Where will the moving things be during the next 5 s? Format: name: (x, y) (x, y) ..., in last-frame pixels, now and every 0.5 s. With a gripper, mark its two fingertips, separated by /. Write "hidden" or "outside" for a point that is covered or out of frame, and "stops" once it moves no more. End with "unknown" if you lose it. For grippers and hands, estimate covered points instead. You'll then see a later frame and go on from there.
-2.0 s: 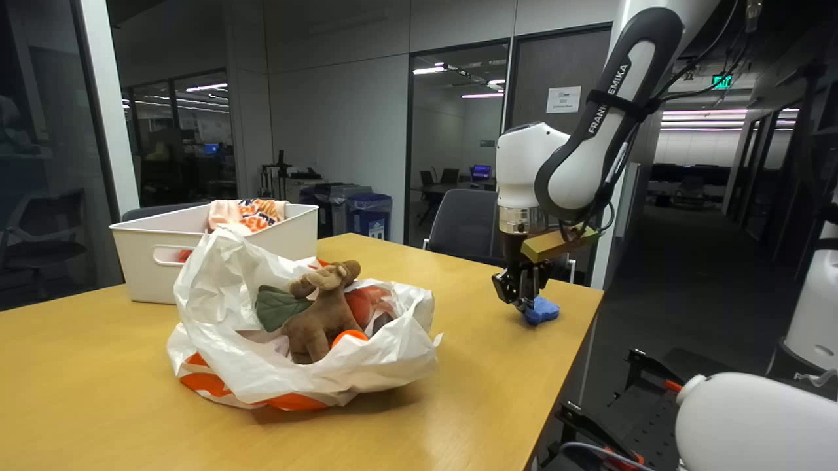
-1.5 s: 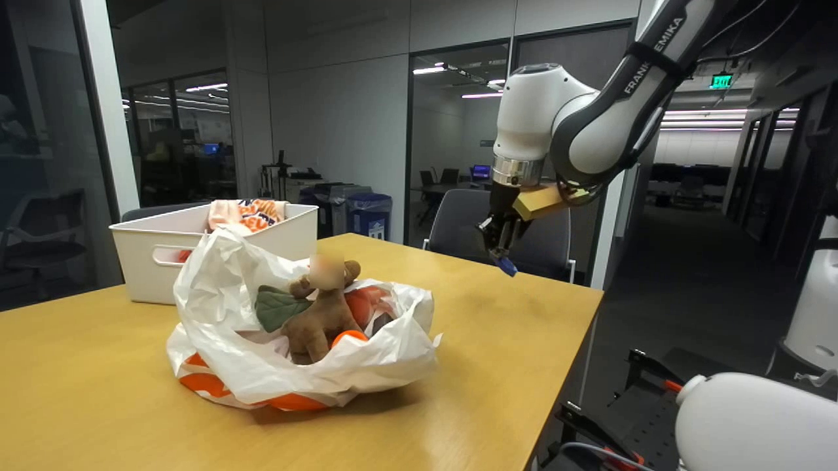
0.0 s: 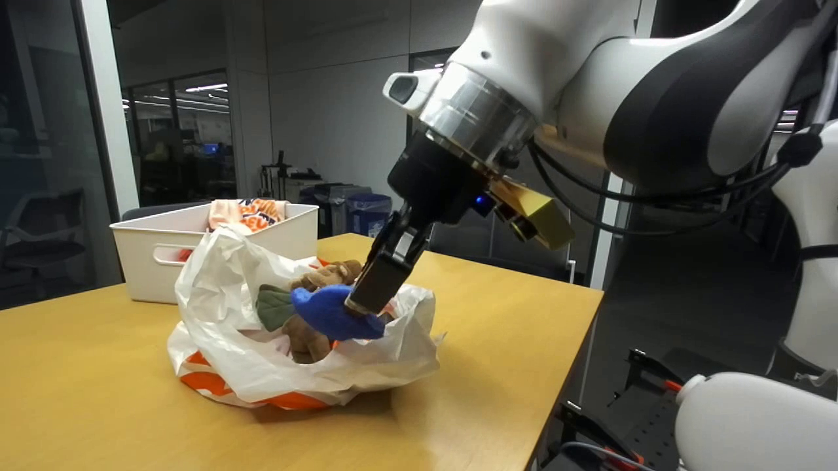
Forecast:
blue plush toy: (337, 313) (318, 382) (288, 282) (299, 335) (309, 381) stops
gripper: (352, 307)/(350, 313) (342, 400)/(344, 410) (310, 261)/(313, 266) (319, 288)/(323, 296) (326, 253)/(335, 280) (391, 214)/(388, 233) (437, 220)/(429, 231) (420, 248)/(401, 255) (402, 280)/(377, 291) (392, 302)/(366, 319) (395, 300)/(375, 322)

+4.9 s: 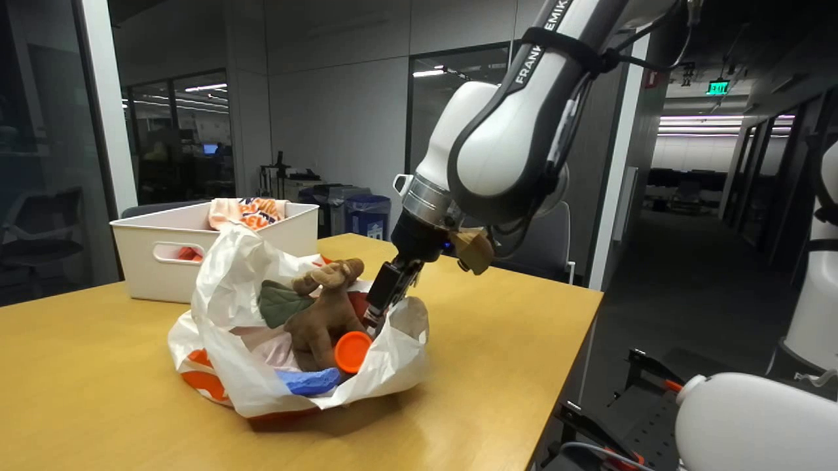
blue plush toy: (309, 381) (310, 381) (311, 382) (312, 382) (312, 382) (314, 381) (316, 380) (332, 373) (349, 366) (361, 362) (362, 358)
white and orange plastic bag: (297, 332) (298, 332) (299, 332) (300, 332) (299, 332) (296, 331) (294, 327) (300, 321) (310, 316) (319, 315) (332, 313)
brown plush moose: (325, 315) (325, 315) (325, 315) (325, 315) (325, 315) (324, 315) (323, 313) (326, 305) (332, 299) (339, 299) (346, 297)
green plush toy: (281, 305) (281, 305) (281, 305) (281, 305) (281, 305) (281, 305) (281, 304) (286, 302) (294, 300) (301, 298) (310, 295)
tub with orange lid: (354, 351) (354, 351) (354, 352) (355, 352) (355, 352) (354, 351) (352, 349) (359, 342) (369, 336) (376, 334) (380, 334)
gripper: (392, 302)/(371, 324) (395, 294)/(374, 317) (381, 283)/(359, 306) (402, 274)/(380, 295) (399, 294)/(384, 310) (391, 298)/(388, 302) (389, 289)/(385, 293) (382, 249)/(378, 252) (377, 204)/(371, 206) (376, 191)/(368, 195) (419, 264)/(398, 279)

